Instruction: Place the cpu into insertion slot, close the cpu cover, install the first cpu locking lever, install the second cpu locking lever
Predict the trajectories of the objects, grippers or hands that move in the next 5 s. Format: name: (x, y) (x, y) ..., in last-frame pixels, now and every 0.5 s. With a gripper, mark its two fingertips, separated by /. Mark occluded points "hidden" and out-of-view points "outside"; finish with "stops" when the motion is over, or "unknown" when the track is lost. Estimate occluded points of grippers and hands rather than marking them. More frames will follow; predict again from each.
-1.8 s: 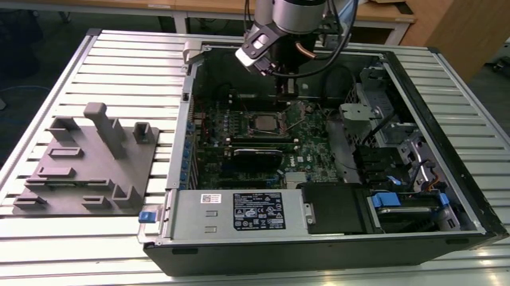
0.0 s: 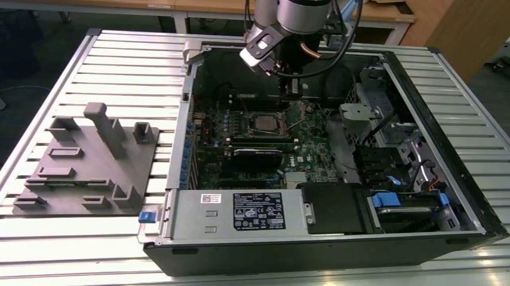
gripper: (282, 113)/(282, 113) (283, 113)/(283, 113) (283, 113)/(283, 113) (285, 113)/(285, 113) (286, 113)/(286, 113) (288, 113)/(288, 113) (289, 113)/(289, 113) (291, 113)/(291, 113) (291, 113)/(291, 113) (294, 113)/(294, 113) (296, 114)/(296, 114)

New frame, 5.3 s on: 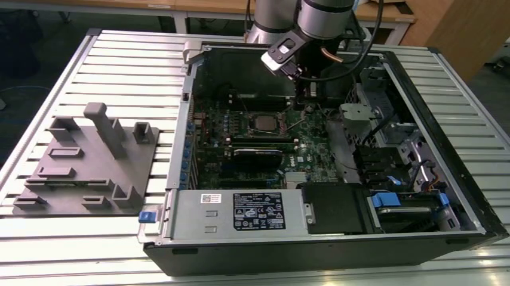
gripper: (297, 115)/(297, 115) (297, 115)/(297, 115) (298, 115)/(298, 114) (298, 115)/(298, 114) (299, 114)/(299, 114) (303, 113)/(303, 112) (308, 113)/(308, 113) stops

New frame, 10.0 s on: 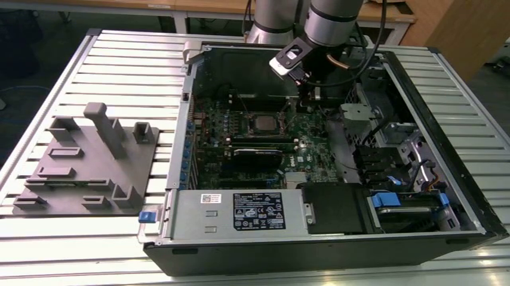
metal cpu socket cover: (288, 114) (288, 113) (287, 113) (286, 113) (285, 113) (285, 113) (284, 113) (283, 113) (280, 114) (268, 122) (265, 123)

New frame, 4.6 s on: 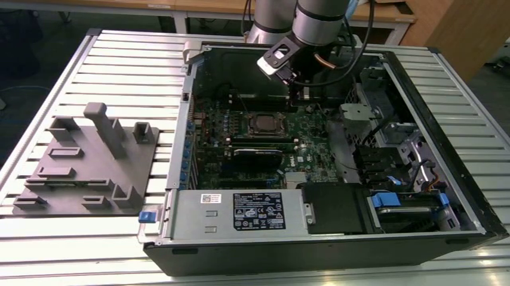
gripper: (290, 116)/(290, 116) (290, 117)/(290, 116) (287, 117)/(287, 117) (285, 117)/(285, 117) (282, 118)/(282, 117) (281, 118)/(281, 118) (280, 119)/(280, 119) stops

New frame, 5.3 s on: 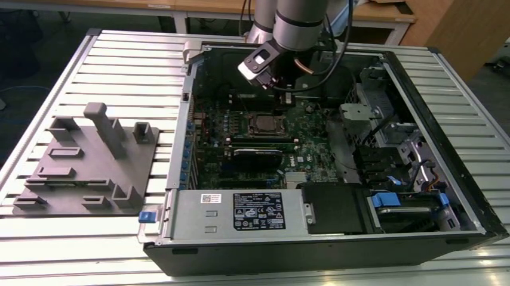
gripper: (276, 120)/(276, 120) (275, 122)/(275, 121) (270, 123)/(270, 123) (263, 125)/(263, 124) (260, 127)/(260, 127) (258, 128)/(258, 128) (258, 129)/(258, 129) (258, 129)/(258, 129) (258, 128)/(258, 128) (263, 128)/(263, 128) (266, 128)/(266, 128)

